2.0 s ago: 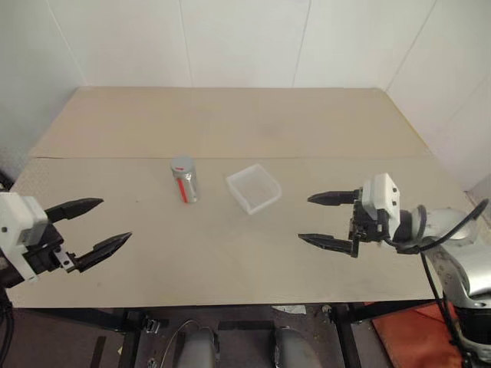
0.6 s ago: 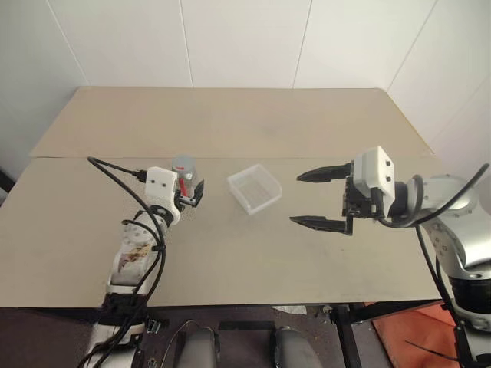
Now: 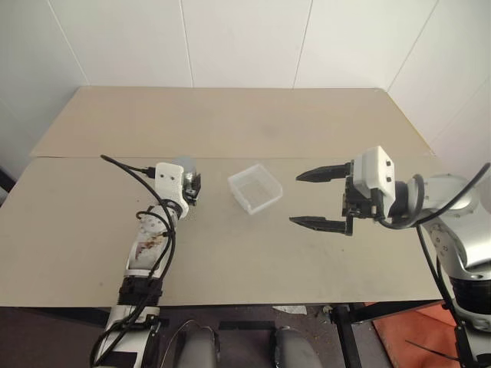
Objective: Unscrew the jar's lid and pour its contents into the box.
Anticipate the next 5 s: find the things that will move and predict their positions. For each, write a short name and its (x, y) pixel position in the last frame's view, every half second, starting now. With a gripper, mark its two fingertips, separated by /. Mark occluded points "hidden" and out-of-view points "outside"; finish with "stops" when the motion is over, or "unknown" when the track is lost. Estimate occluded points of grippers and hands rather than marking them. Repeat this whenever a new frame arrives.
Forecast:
silver jar with red stripe: (186, 183) (191, 175) (200, 178) (213, 187) (226, 196) (227, 217) (219, 217) (221, 209) (221, 204) (218, 203) (206, 211)
grey lid with red arrow: (183, 165) (188, 156) (197, 158) (210, 165) (222, 172) (226, 193) (215, 192) (217, 186) (217, 182) (214, 180) (202, 189)
left gripper: (177, 172)/(200, 173) (183, 161)/(203, 166) (203, 163)/(216, 177) (220, 172)/(229, 188) (238, 182)/(242, 200) (244, 205)/(242, 227) (234, 204)/(234, 225) (233, 196)/(236, 215) (232, 191)/(235, 210) (229, 189)/(232, 209) (219, 197)/(222, 217)
right gripper: (295, 179)/(288, 219) (293, 176)/(285, 217) (267, 168)/(258, 204) (239, 162)/(228, 192) (211, 156)/(198, 180) (202, 181)/(216, 213) (211, 173)/(224, 214) (220, 155)/(214, 198) (213, 153)/(200, 193) (207, 158)/(193, 193) (252, 143)/(236, 171)

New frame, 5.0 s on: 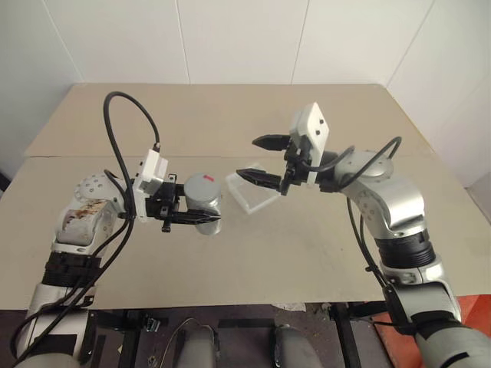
silver jar with red stripe: (206, 211) (214, 199) (212, 199) (211, 199) (209, 199) (212, 201) (216, 203) (215, 203) (215, 200) (214, 177) (214, 155)
grey lid with red arrow: (202, 189) (209, 177) (207, 177) (205, 177) (203, 177) (207, 179) (210, 180) (210, 181) (217, 184) (254, 199) (291, 213)
left gripper: (219, 197)/(222, 217) (225, 186)/(229, 204) (223, 186)/(227, 204) (222, 186)/(226, 204) (221, 186)/(224, 204) (223, 188)/(227, 207) (226, 190)/(229, 209) (226, 191)/(229, 210) (225, 186)/(229, 206) (222, 163)/(227, 183) (220, 140)/(225, 161)
right gripper: (252, 143)/(236, 171) (229, 155)/(218, 195) (226, 155)/(215, 194) (224, 154)/(212, 192) (226, 152)/(214, 187) (228, 159)/(216, 198) (218, 163)/(206, 203) (205, 164)/(195, 196) (205, 165)/(195, 192) (242, 171)/(228, 196) (278, 177)/(261, 199)

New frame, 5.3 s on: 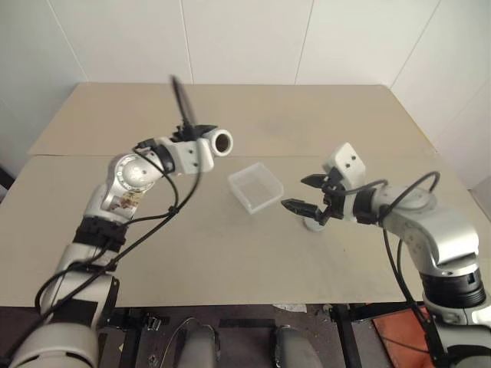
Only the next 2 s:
silver jar with red stripe: (213, 142) (253, 134) (235, 122) (209, 135) (203, 178)
small brown almond: hidden (264, 171) (262, 187) (259, 199) (259, 199)
left gripper: (218, 127)/(223, 148) (269, 136)/(262, 146) (246, 116)/(245, 132) (211, 122)/(221, 139) (197, 166)/(216, 176)
right gripper: (300, 180)/(281, 202) (283, 189)/(271, 215) (282, 189)/(270, 217) (284, 184)/(271, 215) (285, 181)/(273, 213)

